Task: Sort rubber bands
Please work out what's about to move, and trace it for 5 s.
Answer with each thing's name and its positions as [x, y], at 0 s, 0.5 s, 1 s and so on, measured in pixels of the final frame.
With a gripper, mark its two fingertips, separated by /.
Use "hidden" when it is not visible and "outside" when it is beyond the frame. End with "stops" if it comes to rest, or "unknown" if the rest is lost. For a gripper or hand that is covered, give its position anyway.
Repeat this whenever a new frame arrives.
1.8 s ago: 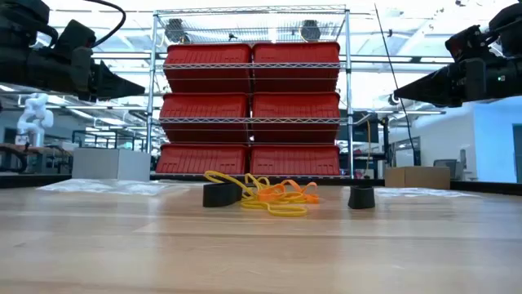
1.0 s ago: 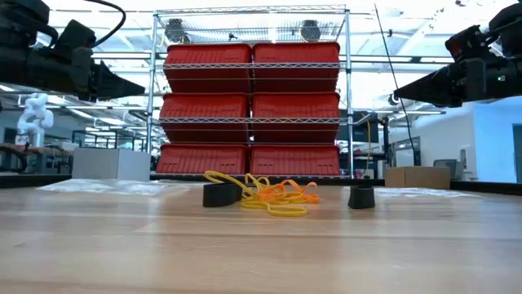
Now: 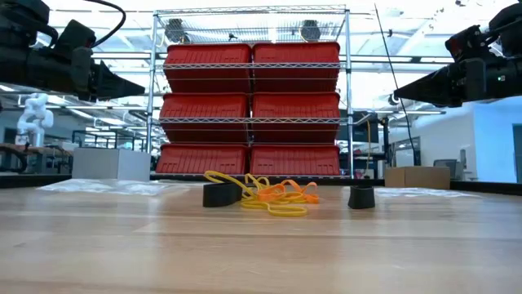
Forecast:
clear zip bag with white label: [410, 192] [410, 192] [410, 192] [410, 192] [410, 192] [410, 192] [406, 190] [403, 189] [372, 173] [321, 148] [270, 118]
robot's left gripper: [144, 94]/[144, 94] [144, 95]/[144, 94] [144, 95]/[144, 94] [144, 95]/[144, 94] [144, 95]/[144, 94] [144, 95]/[144, 94] [144, 95]/[144, 94] [144, 94]/[144, 95] [146, 77]/[146, 76] [142, 67]/[141, 66] [158, 64]/[152, 64]
robot's right gripper: [392, 96]/[392, 96] [392, 96]/[392, 96] [391, 80]/[391, 80] [386, 84]/[386, 84] [370, 128]/[373, 135] [356, 153]/[365, 156] [359, 189]/[369, 188] [363, 194]/[369, 193] [322, 163]/[323, 163] [280, 112]/[280, 112] [255, 69]/[255, 70]

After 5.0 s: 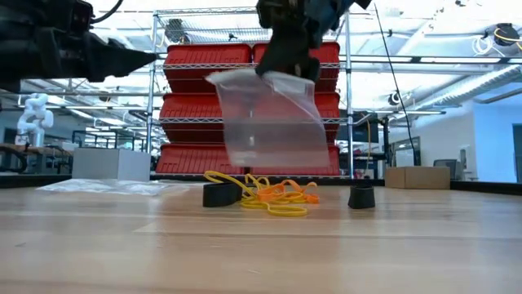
clear zip bag with white label: [270, 118] [258, 105] [258, 102] [256, 97] [253, 99] [251, 107] [251, 113] [249, 117] [247, 121] stops
robot's left gripper: [158, 64]/[152, 64] [190, 53]/[182, 57] [211, 56]/[204, 61] [203, 49]/[202, 49] [210, 59]/[210, 59] [214, 71]/[214, 71] [214, 74]/[214, 74] stops
robot's right gripper: [255, 69]/[255, 70] [247, 53]/[247, 53] [246, 44]/[247, 45] [244, 39]/[244, 39] [250, 20]/[252, 31] [222, 45]/[225, 51] [207, 54]/[211, 59] [208, 63]/[210, 64] [237, 71]/[238, 72] [282, 87]/[282, 88] [302, 84]/[302, 84]

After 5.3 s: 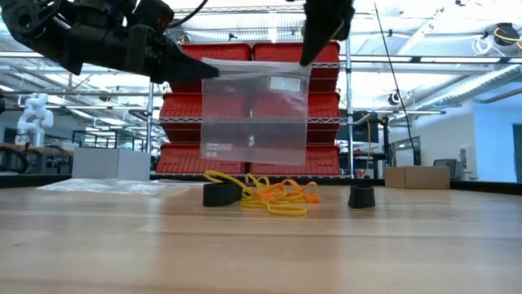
clear zip bag with white label: [255, 112] [245, 120] [254, 125] [254, 129] [254, 131] [253, 132] [250, 134] [249, 133] [255, 132] stops
robot's left gripper: [215, 75]/[215, 75] [216, 81]/[216, 81] [224, 87]/[224, 87] [224, 93]/[224, 93] stops
robot's right gripper: [313, 66]/[313, 66] [316, 67]/[317, 70] [255, 74]/[255, 74] [250, 81]/[250, 81] [252, 81]/[252, 81] [251, 83]/[251, 83] [249, 90]/[249, 90] [247, 89]/[247, 89] [246, 93]/[246, 93] [248, 84]/[251, 85] [248, 85]/[251, 87]

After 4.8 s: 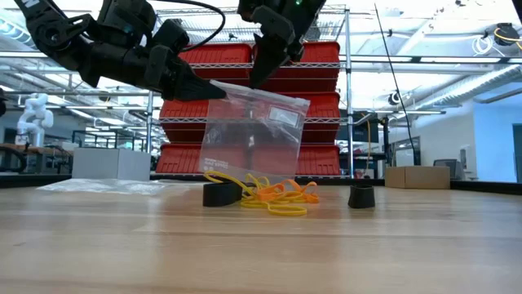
robot's right gripper: [250, 86]/[253, 88] [249, 82]/[251, 83] [249, 82]/[249, 82] [246, 89]/[246, 89] [246, 87]/[246, 87] [245, 84]/[245, 84] [247, 87]/[247, 87] [247, 96]/[247, 96] [243, 95]/[243, 95] [240, 101]/[240, 101] [240, 106]/[240, 106]

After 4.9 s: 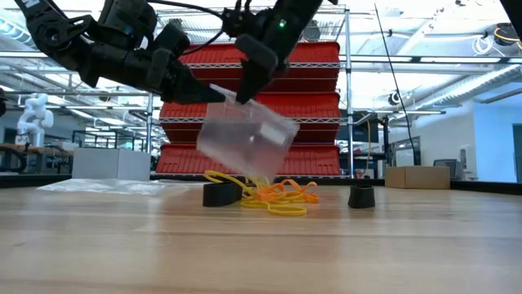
clear zip bag with white label: [246, 136] [248, 136] [252, 135] [257, 134] [264, 135] [271, 136] [262, 134] [253, 131] [252, 131] [242, 127] [248, 128]
robot's left gripper: [222, 100]/[222, 100] [222, 101]/[222, 101] [224, 90]/[224, 90] [233, 94]/[233, 94] [248, 97]/[248, 97] [246, 102]/[246, 102] [247, 99]/[247, 99] [250, 94]/[250, 94] [250, 90]/[250, 90] stops
robot's right gripper: [239, 105]/[239, 105] [238, 114]/[238, 114] [251, 121]/[254, 121] [268, 122]/[269, 122] [258, 125]/[259, 125] [253, 126]/[253, 126] [259, 126]/[259, 126] [256, 138]/[260, 138] [265, 133]/[265, 133] [250, 137]/[250, 137] [257, 125]/[260, 124]

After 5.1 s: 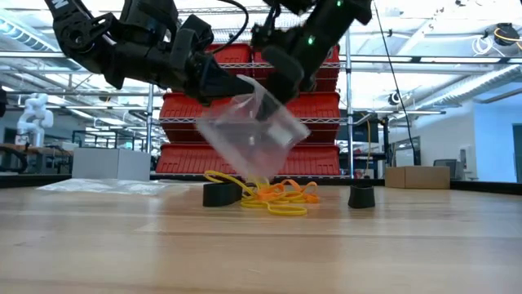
clear zip bag with white label: [253, 128] [281, 134] [279, 136] [279, 137] [278, 138] [278, 139] [279, 138] [279, 137] [278, 135] stops
wide black rubber band: [361, 197] [361, 197] [361, 197] [335, 152] [309, 106] [283, 61] [272, 64] [280, 84] [281, 94] [279, 101] [278, 102]
robot's left gripper: [251, 89]/[251, 89] [250, 92]/[250, 92] [248, 99]/[248, 99] [247, 103]/[247, 103] [246, 104]/[246, 104] [247, 104]/[247, 104] [248, 100]/[248, 100] stops
robot's right gripper: [258, 116]/[262, 116] [288, 67]/[290, 70] [359, 110]/[343, 113] [385, 198]/[350, 189] [360, 197]/[358, 197] [269, 42]/[269, 42] [262, 60]/[262, 60] [273, 76]/[273, 76] [276, 95]/[276, 95] [265, 97]/[265, 97] [264, 80]/[269, 81]

